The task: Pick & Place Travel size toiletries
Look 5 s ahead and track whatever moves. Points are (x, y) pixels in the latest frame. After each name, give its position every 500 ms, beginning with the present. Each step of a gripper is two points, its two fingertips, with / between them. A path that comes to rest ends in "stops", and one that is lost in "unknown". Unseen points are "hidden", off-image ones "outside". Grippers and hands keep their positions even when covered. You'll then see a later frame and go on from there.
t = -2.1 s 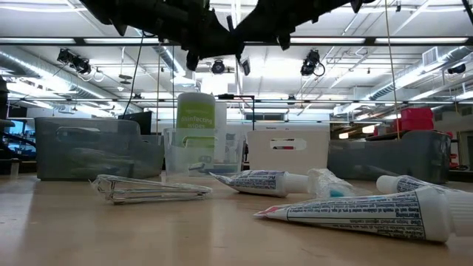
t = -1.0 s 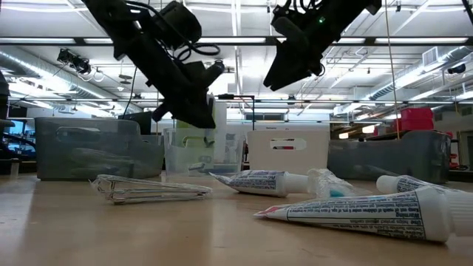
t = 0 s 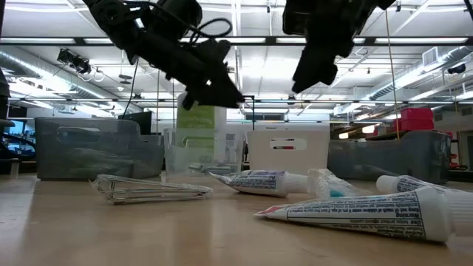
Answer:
pack of cotton swabs: (150, 190) (150, 190) (150, 190) (150, 190) (161, 191) (214, 117) (252, 102) (275, 126) hidden hidden hidden
robot's left gripper: (239, 107)/(245, 101) (254, 73)/(255, 60) (196, 92)/(194, 69) (158, 173)/(147, 164) (155, 207)/(148, 210) (226, 73)/(228, 72) (267, 83)/(269, 81) (281, 123)/(284, 121) (280, 130)/(285, 127) (229, 56)/(231, 51) (202, 48)/(200, 41)
robot's right gripper: (297, 80)/(296, 90) (319, 56)/(309, 69) (305, 51)/(295, 64) (299, 45)/(292, 59) (286, 45)/(278, 57) (347, 58)/(337, 64) (356, 57)/(353, 60) (334, 94)/(331, 93) (323, 86)/(320, 85) (323, 56)/(309, 65) (415, 51)/(360, 72)

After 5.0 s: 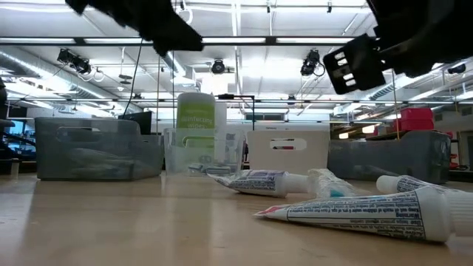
small toothpaste tube: (418, 188) (418, 188) (426, 185) (389, 153) (372, 94) (383, 127) (381, 166) (381, 166) hidden hidden (381, 166)
wrapped blue toothbrush: (337, 187) (337, 187) (337, 187) (337, 187) (337, 187) (337, 187) (337, 187) (337, 187) (338, 188) (294, 183) (275, 104)
small toothpaste tube: (262, 183) (262, 183) (262, 183) (262, 183) (262, 183) (262, 183) (262, 183) (262, 183) (263, 183) (242, 180) (239, 180)
robot's left gripper: (202, 48)/(200, 41) (199, 36)/(196, 23) (199, 32)/(195, 19) (199, 33)/(195, 20) (201, 35)/(197, 23) (202, 36)/(200, 25) (204, 33)/(202, 22) (205, 36)/(203, 25) (204, 37)/(203, 27) (203, 40)/(201, 30) (206, 32)/(205, 20)
robot's right gripper: (415, 51)/(360, 72) outside/(393, 181) outside/(412, 216) (402, 151)/(389, 151) (357, 96)/(356, 96) (371, 130)/(372, 129) (345, 126)/(351, 126) (330, 62)/(310, 70) (341, 195)/(308, 186) (339, 205)/(334, 204) (299, 88)/(297, 88)

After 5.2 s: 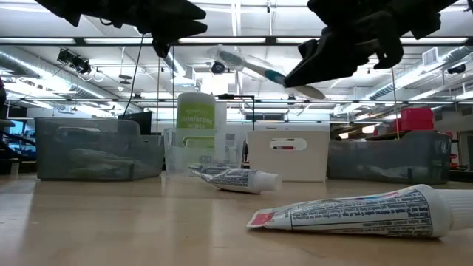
wrapped blue toothbrush: (268, 73) (268, 83) (268, 92) (264, 90) (263, 86) (263, 86) (226, 87) (176, 94) (108, 126) (100, 159) (100, 159)
robot's left gripper: (207, 28)/(206, 15) (227, 48)/(227, 37) (245, 69)/(248, 60) (239, 83)/(241, 78) (240, 82)/(241, 78) (240, 82)/(240, 79) (230, 81)/(231, 79) (157, 75)/(159, 71) (98, 101)/(103, 99) (118, 112)/(122, 104) (174, 59)/(177, 50)
robot's right gripper: (285, 84)/(284, 84) (276, 97)/(276, 97) (277, 102)/(277, 102) (277, 97)/(277, 98) (274, 91)/(273, 92) (274, 91)/(273, 93) (272, 93)/(272, 96) (272, 91)/(273, 97) (274, 94)/(274, 99) (276, 97)/(276, 102) (295, 86)/(287, 99)

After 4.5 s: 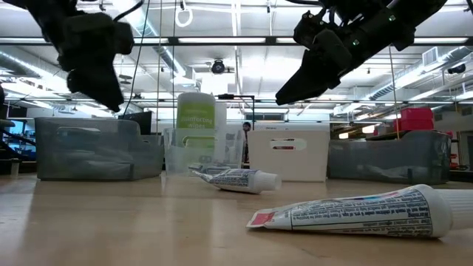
small flat packet: hidden hidden hidden hidden hidden (379, 157) (287, 75) (283, 143) hidden hidden hidden
robot's left gripper: (118, 112)/(122, 104) (174, 59)/(177, 50) (179, 56)/(183, 47) (186, 68)/(191, 60) (189, 71)/(193, 62) stops
robot's right gripper: (276, 97)/(276, 102) (295, 86)/(287, 99) outside/(465, 118) outside outside (458, 197)/(443, 194) (285, 77)/(285, 75) (278, 141)/(278, 138) (258, 102)/(260, 110) (244, 90)/(244, 102) (230, 193)/(241, 188)

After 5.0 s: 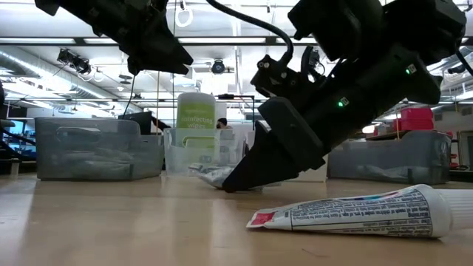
small toothpaste tube: (238, 179) (268, 147) (330, 124) (381, 127) (379, 159) (378, 166) stops
robot's left gripper: (188, 71)/(193, 62) (188, 72)/(192, 63) (188, 72)/(192, 63) (187, 72)/(193, 64) (187, 72)/(193, 64) (187, 72)/(193, 64) (186, 72)/(193, 64) (186, 72)/(193, 64) (189, 67)/(196, 58) (209, 64)/(215, 52) (270, 57)/(276, 45)
robot's right gripper: (230, 193)/(241, 188) (239, 195)/(241, 191) (333, 95)/(334, 94) (380, 147)/(385, 144) (338, 128)/(348, 129) (370, 53)/(368, 84) outside outside (430, 114)/(430, 117) (277, 19)/(277, 20) (274, 22)/(274, 24)

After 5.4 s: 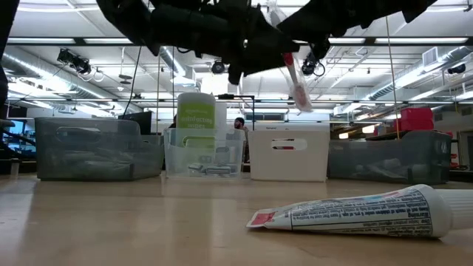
wrapped red toothbrush: (289, 58) (285, 55) (266, 71) (206, 90) (127, 103) (142, 135) (145, 142) stops
robot's left gripper: (293, 61)/(299, 48) (294, 54)/(297, 48) (289, 69)/(290, 67) (200, 68)/(201, 67) (134, 108)/(139, 107) (130, 128)/(139, 129) (178, 104)/(185, 102) (207, 69)/(212, 60) (176, 25)/(176, 9) (174, 22)/(174, 6) (174, 21)/(174, 5)
robot's right gripper: (277, 30)/(277, 33) (274, 22)/(274, 24) (280, 43)/(280, 51) (285, 56)/(285, 66) (284, 56)/(285, 66) (286, 50)/(285, 61) (275, 33)/(266, 55) (313, 4)/(293, 40) (391, 158)/(360, 163) (432, 174)/(382, 180) (469, 216)/(394, 212)

